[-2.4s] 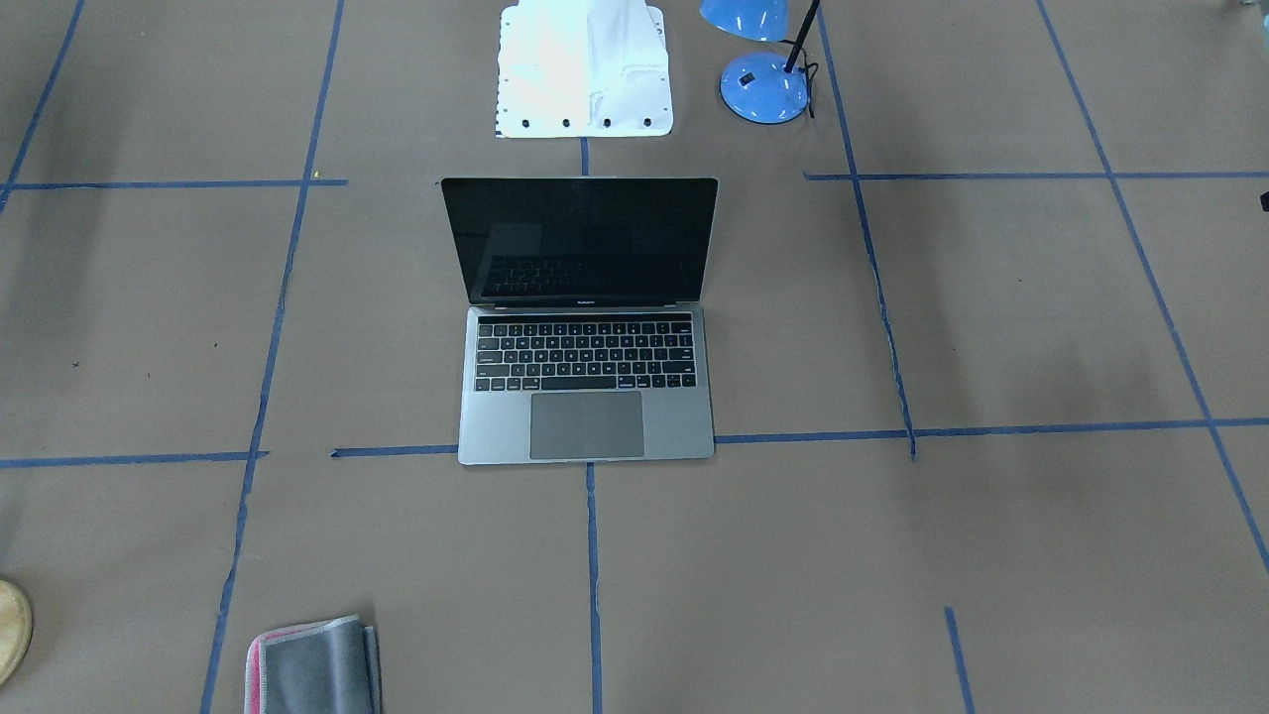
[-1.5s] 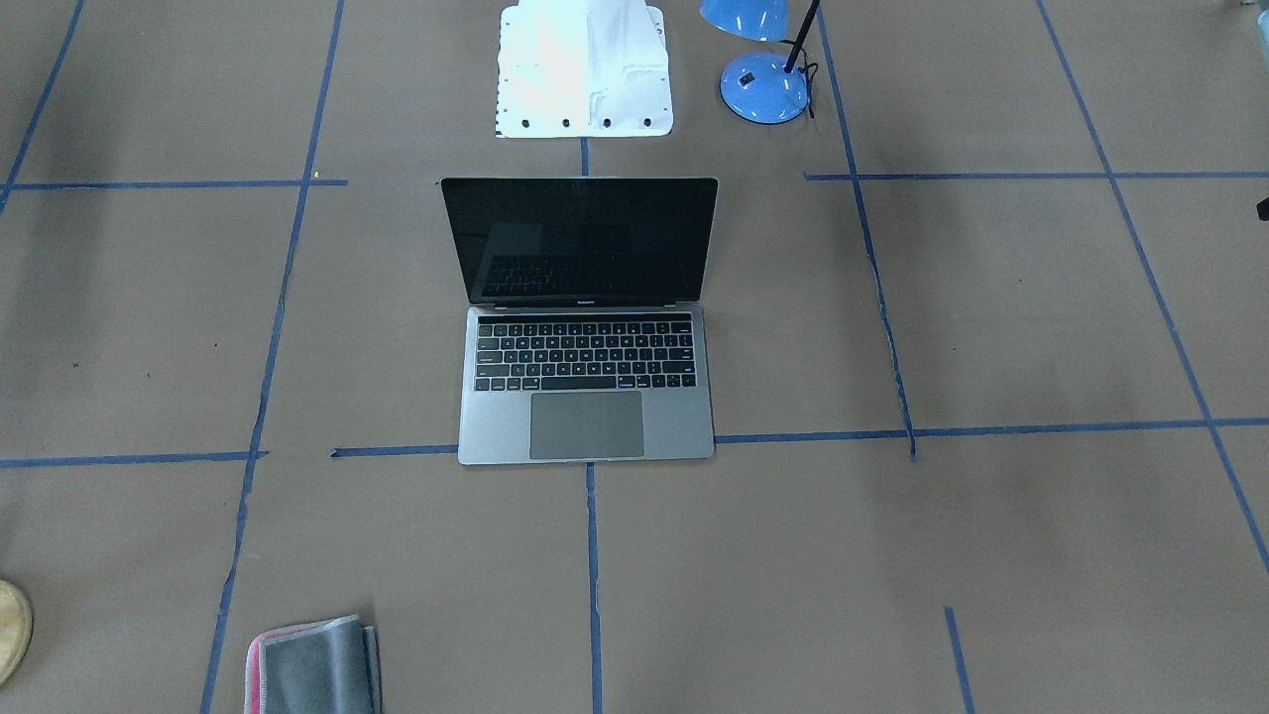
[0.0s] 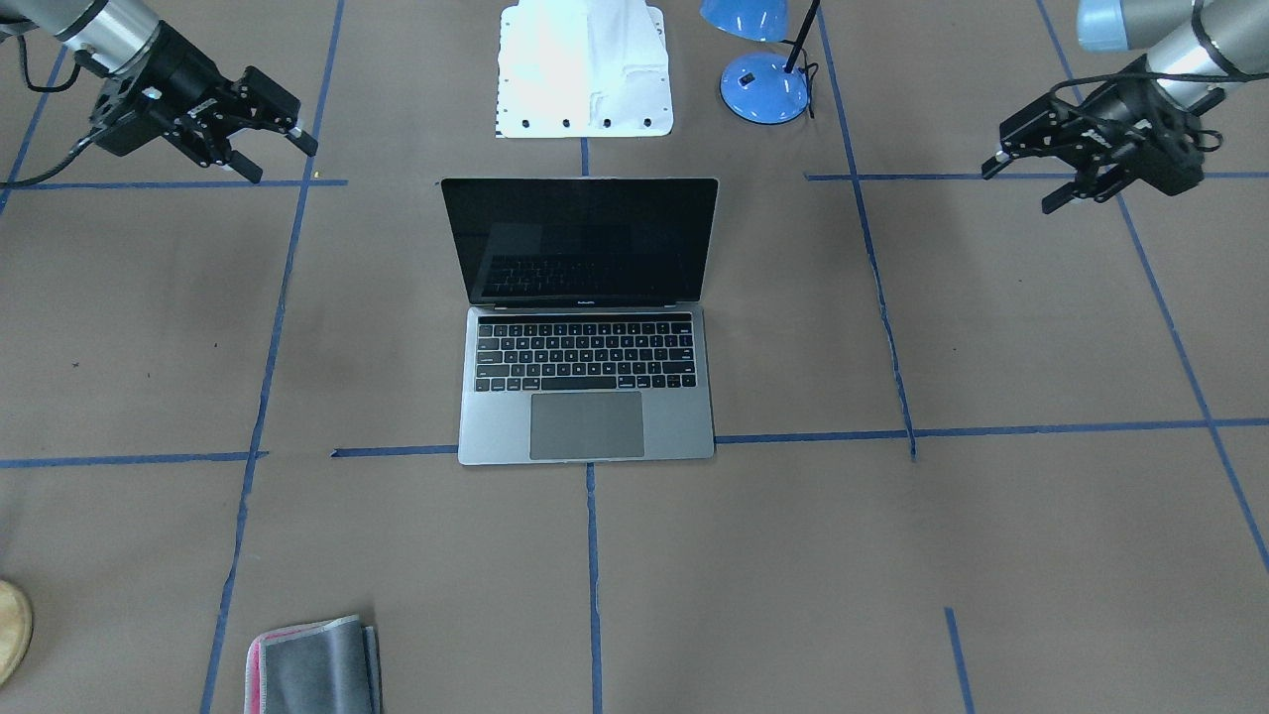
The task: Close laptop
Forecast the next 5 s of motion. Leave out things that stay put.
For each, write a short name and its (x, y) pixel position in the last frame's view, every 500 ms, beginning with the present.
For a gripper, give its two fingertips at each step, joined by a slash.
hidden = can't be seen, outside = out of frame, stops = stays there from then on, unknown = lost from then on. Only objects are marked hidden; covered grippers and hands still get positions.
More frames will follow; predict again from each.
grey laptop: (583, 319) (583, 319) (583, 319) (583, 319) (583, 319) (583, 319) (583, 329) (584, 341) (585, 354) (585, 364) (586, 372)
robot's left gripper: (1041, 210)/(985, 177) (910, 208)/(857, 176) (765, 206)/(713, 178) (698, 186)/(676, 174) (667, 173)/(666, 172) (673, 189)/(673, 189) (691, 211)/(691, 210) (700, 225)/(699, 225) (697, 234)/(697, 234) (697, 264)/(696, 264) (692, 320)/(691, 319)
robot's right gripper: (315, 158)/(265, 185) (404, 135)/(357, 162) (461, 140)/(422, 160) (490, 156)/(481, 159) (490, 161)/(490, 161) (485, 170)/(485, 170) (469, 189)/(469, 189) (483, 208)/(483, 208) (478, 247)/(478, 247) (469, 284)/(469, 284) (476, 319)/(476, 319)

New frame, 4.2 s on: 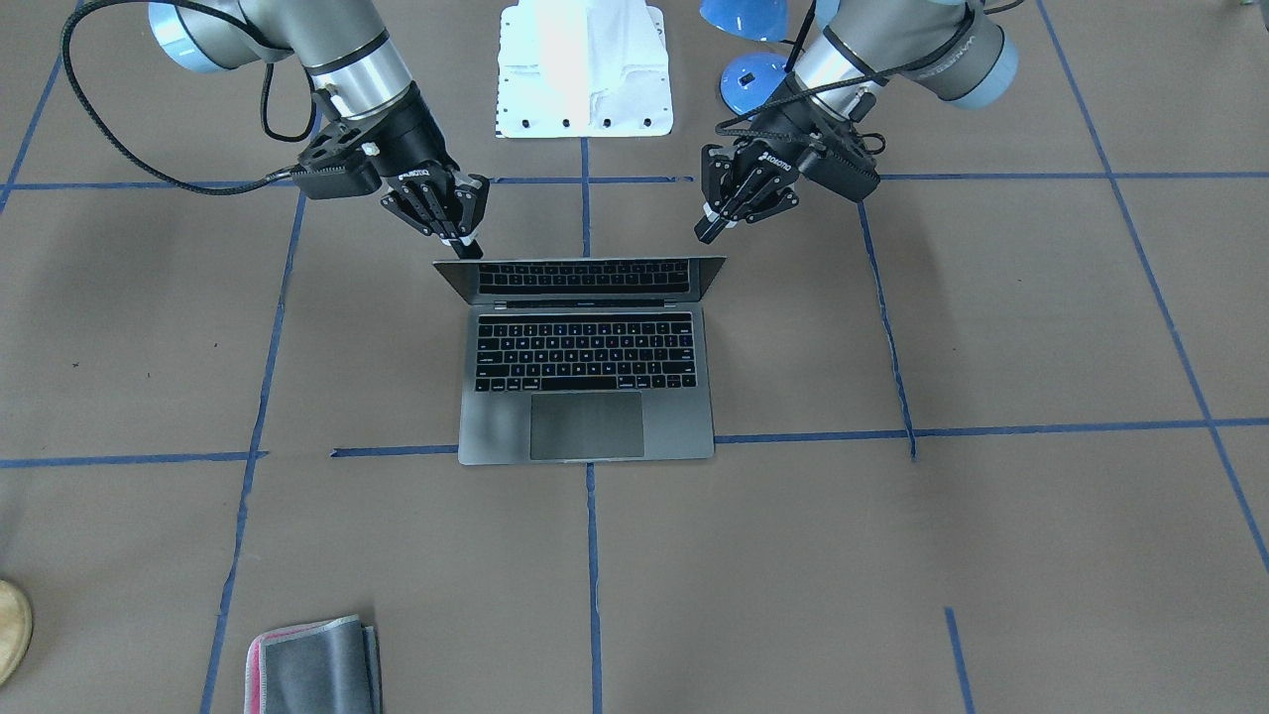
robot's left gripper: (699, 240)/(698, 240) (694, 283)/(693, 283) (695, 342)/(694, 342) (695, 390)/(694, 390) (721, 380)/(686, 380) (813, 318)/(742, 320) (988, 307)/(910, 298) (1249, 285)/(1166, 269) outside outside outside
robot's right gripper: (475, 262)/(475, 262) (471, 296)/(471, 296) (475, 335)/(475, 335) (474, 371)/(474, 371) (489, 363)/(452, 358) (445, 352)/(373, 347) (294, 349)/(213, 356) (65, 317)/outside outside outside outside

